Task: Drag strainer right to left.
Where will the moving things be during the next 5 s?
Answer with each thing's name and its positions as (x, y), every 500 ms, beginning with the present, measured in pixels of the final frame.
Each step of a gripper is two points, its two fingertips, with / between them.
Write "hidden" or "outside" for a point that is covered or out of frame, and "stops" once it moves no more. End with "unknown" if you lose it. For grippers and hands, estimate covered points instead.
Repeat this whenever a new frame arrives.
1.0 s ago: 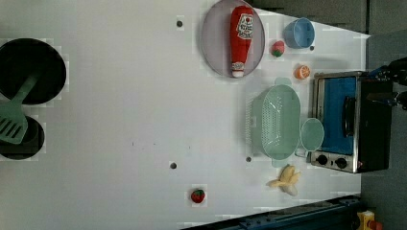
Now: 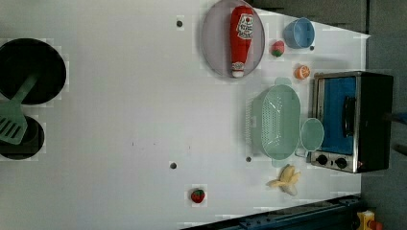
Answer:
green oval strainer: (275, 122) (275, 122) (274, 122) (268, 122) (258, 123) (247, 124) (235, 123) (221, 121) (205, 116) (187, 120) (168, 119)
black robot gripper: (383, 117)/(393, 147) (291, 118)/(304, 143) (269, 106)/(274, 132) (251, 107)/(254, 135) (239, 110)/(242, 139) (229, 109)/(232, 141) (217, 105)/(219, 139) (201, 99)/(201, 133) (182, 95)/(184, 129) (162, 103)/(164, 136) (146, 101)/(149, 136)

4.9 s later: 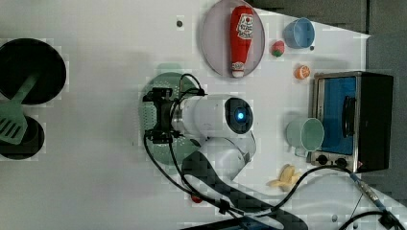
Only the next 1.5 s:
green oval strainer: (169, 119) (165, 119) (162, 119) (160, 119)
black robot gripper: (143, 98)/(145, 134) (156, 109)/(163, 144) (168, 120)/(180, 154) (176, 126)/(190, 159)

